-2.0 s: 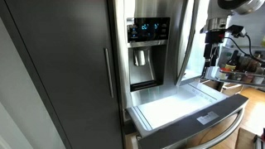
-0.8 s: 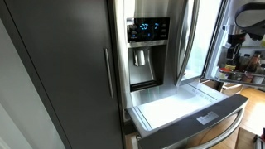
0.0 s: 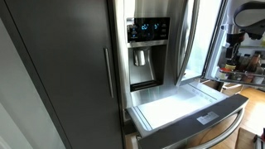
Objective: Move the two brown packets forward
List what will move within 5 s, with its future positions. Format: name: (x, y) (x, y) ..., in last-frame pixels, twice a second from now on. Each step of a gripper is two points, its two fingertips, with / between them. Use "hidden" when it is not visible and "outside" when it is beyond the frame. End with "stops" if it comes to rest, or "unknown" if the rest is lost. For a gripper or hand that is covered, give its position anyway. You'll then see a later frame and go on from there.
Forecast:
gripper: (235, 55)/(230, 63) (231, 56)/(226, 64) (206, 63)/(200, 69) (194, 70)/(188, 73) (194, 68)/(188, 72) (191, 67)/(184, 70) (186, 68)/(179, 71) (183, 68)/(178, 71) (181, 70)/(176, 72) (180, 73)/(176, 74) (183, 74)/(179, 77)

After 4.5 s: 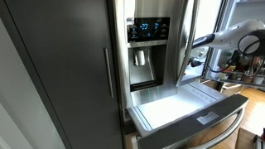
brown and green snack packet: (179, 75) (180, 75) (180, 75) (184, 75) (190, 75) (191, 83) (188, 97) stops
gripper: (180, 73)/(176, 74) (183, 75)/(179, 77) (182, 75)/(181, 77) (187, 74)/(187, 75) (194, 75)/(194, 76) (199, 74)/(200, 76) (194, 70)/(194, 75) (184, 70)/(183, 75) (183, 70)/(181, 75) (182, 68)/(179, 72) (180, 70)/(176, 74)

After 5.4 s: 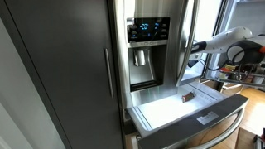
brown and silver snack packet: hidden hidden (180, 75) (186, 74) (191, 76) (194, 84) (193, 102) stops
gripper: (180, 72)/(176, 75) (180, 73)/(179, 73) (184, 73)/(184, 73) (191, 71)/(191, 71) (196, 73)/(196, 73) (201, 74)/(201, 74) (193, 70)/(190, 72) (188, 65)/(183, 67) (197, 58)/(189, 60) (204, 58)/(196, 60) (204, 58)/(196, 60)

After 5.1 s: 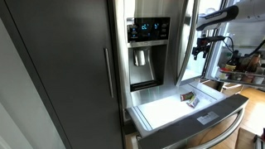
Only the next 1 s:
gripper: (204, 58)/(196, 60) (215, 52)/(206, 55) (223, 51)/(214, 52)

